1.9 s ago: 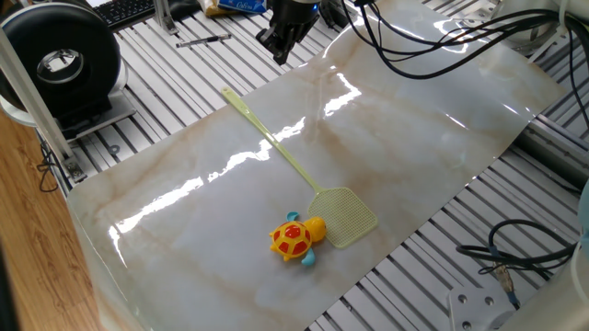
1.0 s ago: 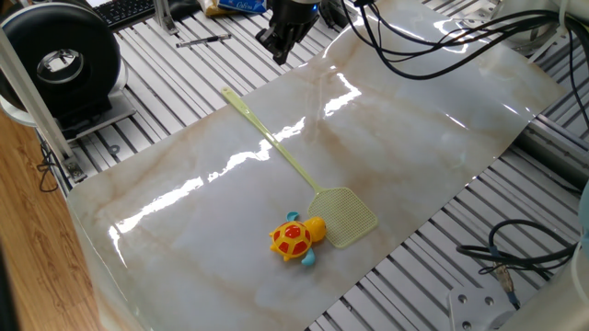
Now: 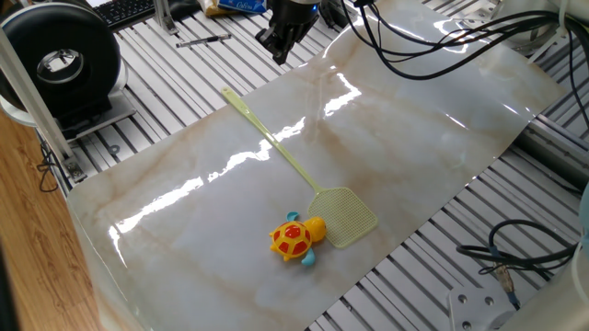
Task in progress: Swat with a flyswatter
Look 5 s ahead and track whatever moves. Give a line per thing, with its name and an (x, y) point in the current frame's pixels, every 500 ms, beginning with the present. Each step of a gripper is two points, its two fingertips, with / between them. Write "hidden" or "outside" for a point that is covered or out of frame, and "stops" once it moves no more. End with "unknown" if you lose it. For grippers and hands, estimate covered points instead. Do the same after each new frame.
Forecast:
gripper: (277, 60)/(278, 60) (277, 60)/(278, 60) (277, 60)/(278, 60) (277, 60)/(278, 60) (277, 60)/(278, 60) (277, 60)/(278, 60) (277, 60)/(278, 59) (280, 58)/(280, 58) (283, 56)/(284, 56) (291, 59)/(292, 59) (302, 58)/(302, 58)

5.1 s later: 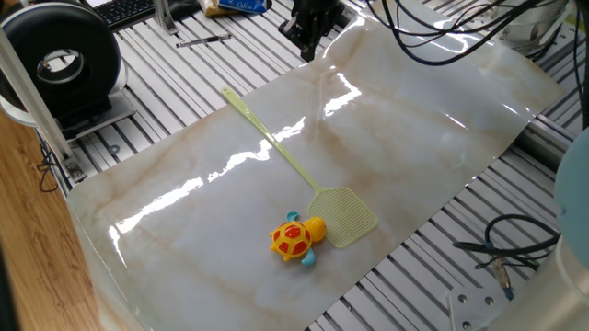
gripper: (305, 58)/(306, 57) (310, 59)/(310, 58) (303, 58)/(311, 53) (275, 63)/(289, 53) (274, 69)/(289, 59) (264, 78)/(278, 69) (258, 89)/(272, 81) (254, 94)/(268, 86) (249, 98)/(263, 91) (244, 108)/(257, 102) (243, 111)/(257, 105)

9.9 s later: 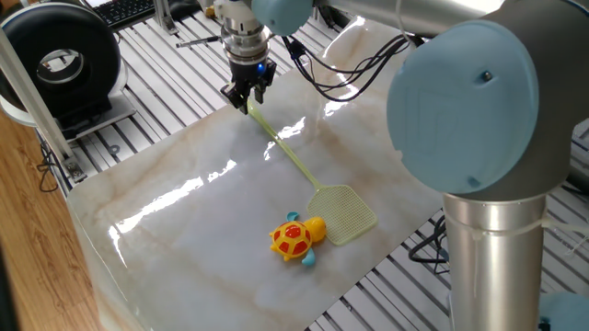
light green flyswatter: (302, 167) (302, 167) (301, 167) (299, 159) (299, 143) (292, 135) (280, 131) (296, 129) (298, 128) (289, 129) (298, 133)
gripper: (244, 111)/(258, 101) (244, 114)/(258, 105) (242, 116)/(254, 108) (242, 109)/(242, 109) (236, 96)/(236, 96) (226, 89)/(227, 89) (215, 94)/(216, 93) (226, 92)/(226, 92) (232, 94)/(233, 94) (220, 96)/(220, 96) (231, 102)/(231, 101)

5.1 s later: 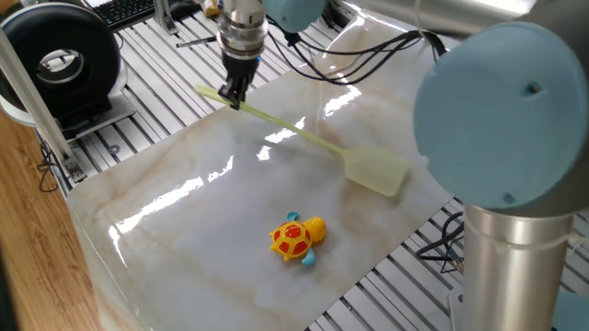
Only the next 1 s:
light green flyswatter: (304, 134) (315, 149) (315, 149)
gripper: (238, 104)/(238, 104) (242, 122)/(254, 106) (248, 111)/(254, 102)

